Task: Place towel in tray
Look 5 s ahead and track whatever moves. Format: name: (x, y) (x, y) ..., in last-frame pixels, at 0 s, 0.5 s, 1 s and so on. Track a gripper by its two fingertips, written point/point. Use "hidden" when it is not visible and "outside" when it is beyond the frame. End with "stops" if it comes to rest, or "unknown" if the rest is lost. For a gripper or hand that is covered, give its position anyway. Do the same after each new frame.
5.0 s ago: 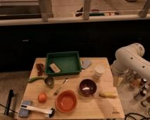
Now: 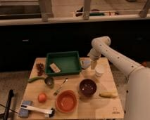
robot's right gripper: (92, 70)/(88, 57) (92, 70)/(88, 58) (91, 69)/(87, 58) (91, 69)/(87, 58) (90, 70)/(86, 59) (90, 70)/(87, 59) (90, 71)/(87, 60) (90, 71)/(87, 60) (90, 71)/(87, 61) (88, 68)/(87, 64) (89, 70)/(86, 61)

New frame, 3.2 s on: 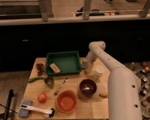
small blue-gray towel: (86, 65) (85, 65) (85, 65) (84, 65) (85, 65) (85, 65) (84, 64) (82, 64) (81, 64) (80, 64) (79, 64)
robot's right gripper: (90, 71)/(86, 60) (89, 71)/(86, 60) (89, 70)/(87, 62) (88, 69)/(87, 63) (89, 71)/(87, 60) (89, 71)/(86, 62) (88, 68)/(87, 65) (88, 66)/(88, 65) (89, 64)/(88, 64) (88, 62)/(88, 61) (86, 62)/(85, 61)

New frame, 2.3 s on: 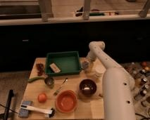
small blue-gray towel: (85, 65) (84, 64) (83, 64) (82, 64) (81, 64) (79, 64) (78, 63) (77, 63) (76, 63) (75, 63) (74, 63)
robot's right gripper: (89, 71)/(86, 61) (88, 69)/(87, 64) (88, 66)/(87, 66) (88, 65)/(88, 64) (89, 63)/(88, 62) (86, 61)/(86, 61) (84, 62)/(83, 61) (81, 63)/(81, 62) (80, 64)/(80, 63) (79, 64)/(79, 63) (78, 64)/(78, 63)

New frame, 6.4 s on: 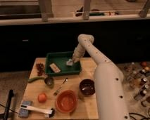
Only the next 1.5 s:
small blue-gray towel: (70, 62) (68, 63) (67, 64) (67, 64)
robot's right gripper: (74, 63)/(73, 62) (72, 64)/(71, 63) (72, 67)/(68, 61) (74, 69)/(67, 59)

